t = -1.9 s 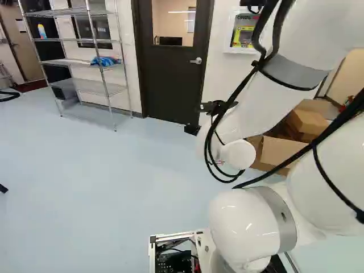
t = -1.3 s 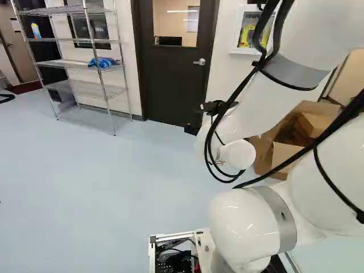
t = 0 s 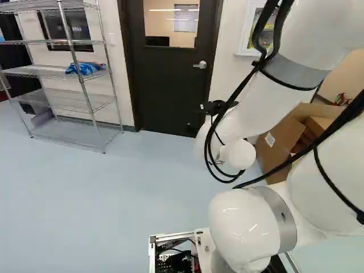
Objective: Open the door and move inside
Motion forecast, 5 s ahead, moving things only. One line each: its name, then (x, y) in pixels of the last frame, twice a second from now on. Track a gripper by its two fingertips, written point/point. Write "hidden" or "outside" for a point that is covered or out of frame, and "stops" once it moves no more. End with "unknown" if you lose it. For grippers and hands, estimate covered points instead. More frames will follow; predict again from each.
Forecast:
dark door with window: (169, 65) (159, 68) (148, 70) (143, 72) (144, 75) (145, 77) (146, 80) (147, 82) (147, 84) (148, 87) (148, 88)

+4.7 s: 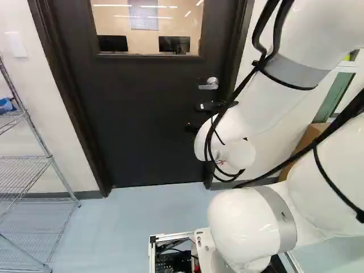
robot's right gripper: (188, 124)/(213, 122) (187, 115)/(212, 114) (187, 107)/(211, 106) (186, 99)/(210, 98) (185, 91)/(209, 90) (184, 82)/(209, 82) (184, 76)/(207, 76) (180, 74)/(204, 74) (179, 80)/(202, 80) (179, 86)/(201, 86) (178, 92)/(200, 92)

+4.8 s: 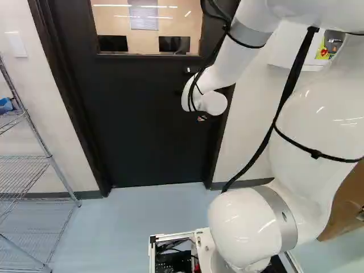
robot's right gripper: (178, 90)/(200, 89) (178, 96)/(200, 95) (178, 101)/(199, 100) (180, 101)/(202, 100) (182, 96)/(204, 95) (182, 89)/(205, 89) (183, 82)/(206, 82) (185, 76)/(208, 76) (184, 78)/(206, 79) (184, 85)/(206, 85) (184, 92)/(205, 91)

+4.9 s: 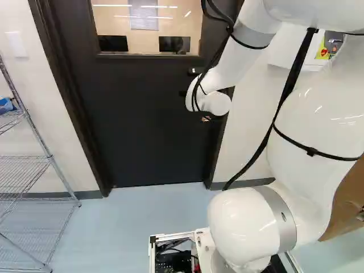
dark door with window: (148, 88) (147, 87) (147, 87) (146, 86) (145, 86) (144, 86) (143, 85) (141, 85) (140, 84) stops
robot's right gripper: (184, 90)/(205, 90) (184, 96)/(205, 96) (184, 99)/(205, 99) (188, 95)/(208, 99) (191, 94)/(209, 102) (189, 92)/(206, 100) (187, 90)/(203, 98) (185, 89)/(200, 96) (179, 90)/(196, 95) (166, 91)/(184, 92) (159, 89)/(177, 90)

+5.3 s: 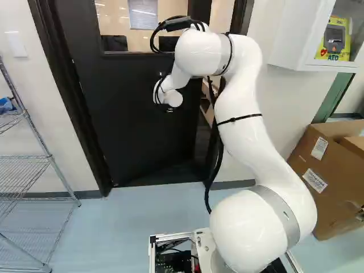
robot's right gripper: (156, 88)/(173, 89) (153, 87)/(170, 87) (155, 88)/(173, 88) (159, 90)/(177, 90) (161, 92)/(180, 92) (161, 95)/(180, 93) (162, 98)/(181, 95) (165, 101)/(186, 96) (173, 103)/(194, 99) (182, 105)/(204, 101) (194, 105)/(217, 103)

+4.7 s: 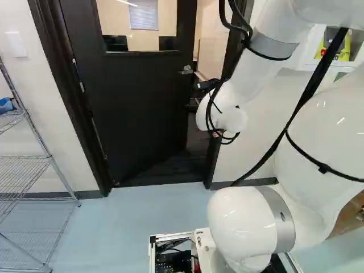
dark door with window: (133, 82) (133, 82) (133, 82) (136, 83) (140, 83) (143, 85) (146, 87) (155, 89) (166, 90) (172, 92) (174, 93)
robot's right gripper: (187, 105)/(209, 102) (198, 106)/(221, 104) stops

